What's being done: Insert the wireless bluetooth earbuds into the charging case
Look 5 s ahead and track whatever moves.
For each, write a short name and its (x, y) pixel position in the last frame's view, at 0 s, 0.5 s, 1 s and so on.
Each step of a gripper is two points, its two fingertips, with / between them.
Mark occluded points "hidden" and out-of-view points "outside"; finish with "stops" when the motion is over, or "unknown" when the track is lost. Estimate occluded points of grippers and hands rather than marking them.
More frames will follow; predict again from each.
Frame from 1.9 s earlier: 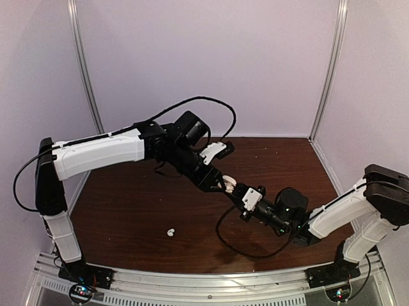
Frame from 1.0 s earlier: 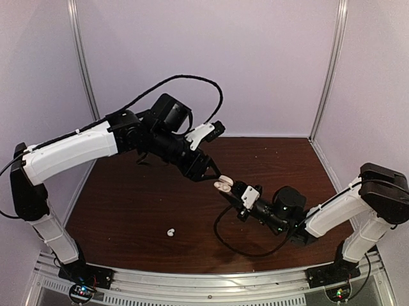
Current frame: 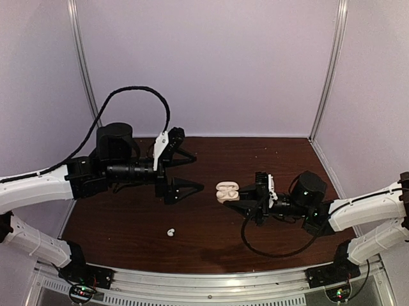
pinkish beige charging case: (228, 192) (226, 195) (225, 196) (225, 196) (225, 195) (225, 193) (224, 191) (225, 191) (224, 194) (224, 186) (222, 181)
robot's left gripper: (196, 159)/(203, 187) (207, 172)/(211, 200) (209, 173)/(213, 200) (212, 171)/(217, 198) (209, 172)/(213, 200) (214, 179)/(213, 209) (216, 182)/(209, 217) (213, 173)/(210, 209) (221, 189)/(216, 223) (213, 180)/(214, 217) (211, 170)/(215, 202)
robot's right gripper: (224, 202)/(225, 194) (223, 206)/(223, 199) (222, 206)/(223, 199) (222, 206)/(223, 198) (222, 205)/(223, 198) (222, 202)/(222, 195) (222, 200)/(222, 193) (222, 198)/(223, 191) (221, 201)/(222, 194) (221, 193)/(222, 187) (217, 188)/(218, 185)

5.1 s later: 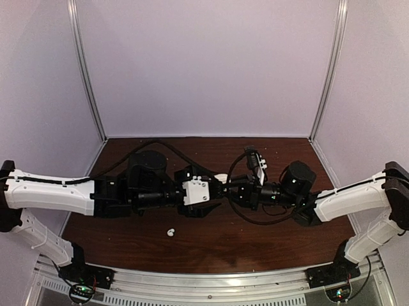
pinkish beige charging case: (221, 181) hidden (209, 179) (179, 156) (171, 163) (169, 168) (168, 173) stops
robot's left gripper: (216, 174)/(219, 203) (219, 177)/(221, 195) (206, 168)/(212, 184) (169, 156)/(179, 161) (165, 164)/(174, 167) (163, 171)/(173, 173) (162, 173)/(171, 175) stops
robot's right gripper: (217, 187)/(217, 185) (216, 191)/(215, 189) (231, 176)/(231, 173) (264, 160)/(272, 160) (290, 186)/(299, 189) (295, 193)/(303, 195) (295, 191)/(298, 192) (294, 191)/(294, 191) (294, 189)/(300, 191) (293, 193)/(299, 195) (293, 192)/(297, 194)

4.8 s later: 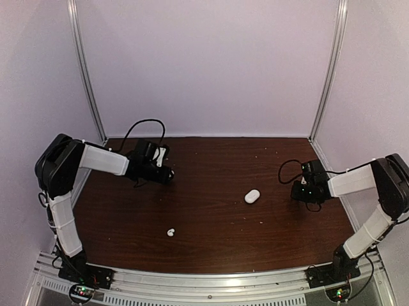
white oval charging case: (252, 196) (252, 196) (252, 196) hidden (252, 196) (252, 196) (252, 196) (248, 194) (236, 197) (231, 174) (236, 181)
robot's left gripper: (163, 174)/(172, 176) (159, 176)/(168, 177) (155, 177)/(170, 179) (151, 160)/(170, 162) (181, 159)/(198, 169) (232, 177)/(245, 191) (243, 192)/(254, 202) (247, 190)/(255, 197) (233, 195)/(238, 203) (228, 168)/(233, 179) (233, 174)/(236, 187)
robot's right gripper: (293, 192)/(298, 194) (283, 179)/(287, 180) (231, 185)/(234, 184) (207, 200)/(215, 196) (233, 167)/(253, 161) (275, 166)/(293, 168) (280, 163)/(296, 169) (284, 164)/(299, 171) (279, 169)/(290, 172) (265, 180)/(267, 179) (243, 179)/(244, 177)

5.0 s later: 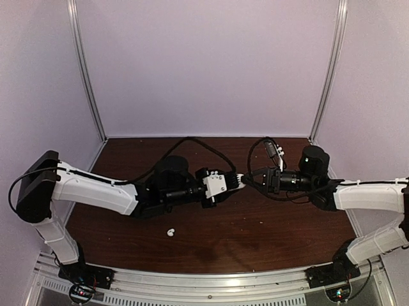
white oval charging case: (236, 182) (236, 181) (234, 182) (233, 180) (234, 177) (234, 173) (234, 173) (235, 174) (236, 176) (240, 178) (239, 184)
robot's left gripper: (233, 175)/(236, 188) (231, 175)/(235, 189) (227, 172)/(232, 191) (222, 169)/(228, 191) (226, 173)/(230, 188) (224, 168)/(229, 182) (224, 168)/(229, 181) (225, 168)/(230, 181) (222, 164)/(229, 189) (226, 166)/(229, 183) (230, 166)/(233, 181)
robot's right gripper: (242, 179)/(243, 177) (232, 186)/(233, 184) (231, 186)/(232, 185) (232, 184)/(233, 182) (232, 183)/(233, 182) (233, 182)/(233, 180) (232, 181)/(233, 179) (232, 180)/(232, 179) (235, 183)/(236, 181) (240, 185)/(241, 181) (238, 192)/(239, 187)

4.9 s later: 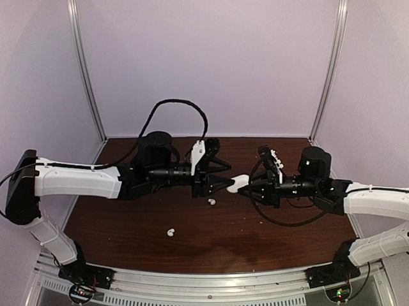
robot's left gripper: (230, 167)/(233, 181) (228, 168)/(231, 184) (231, 174)/(234, 189) (227, 168)/(230, 181) (223, 166)/(226, 181) (234, 173)/(236, 187) (232, 170)/(234, 182) (216, 160)/(220, 174) (199, 168)/(204, 178) (224, 170)/(225, 188) (232, 178)/(233, 198)

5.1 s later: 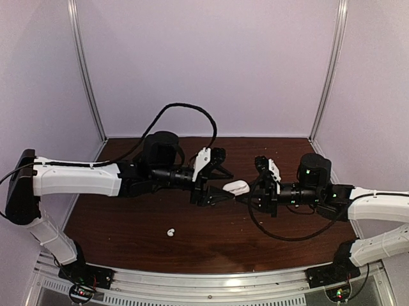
white oval charging case: (236, 189) (237, 189) (237, 189) (236, 189) (240, 184) (244, 181) stops
robot's left gripper: (232, 177)/(233, 196) (230, 175)/(233, 192) (224, 169)/(227, 185) (220, 170)/(222, 189) (200, 155)/(205, 166) (211, 184)/(212, 190) (213, 188)/(213, 193) (208, 196)/(208, 201) (207, 202)/(207, 207) (211, 192)/(211, 197) (212, 195)/(213, 200)
robot's right gripper: (236, 199)/(237, 192) (236, 199)/(237, 192) (236, 202)/(236, 195) (236, 200)/(237, 194) (241, 194)/(242, 188) (244, 192)/(245, 186) stops

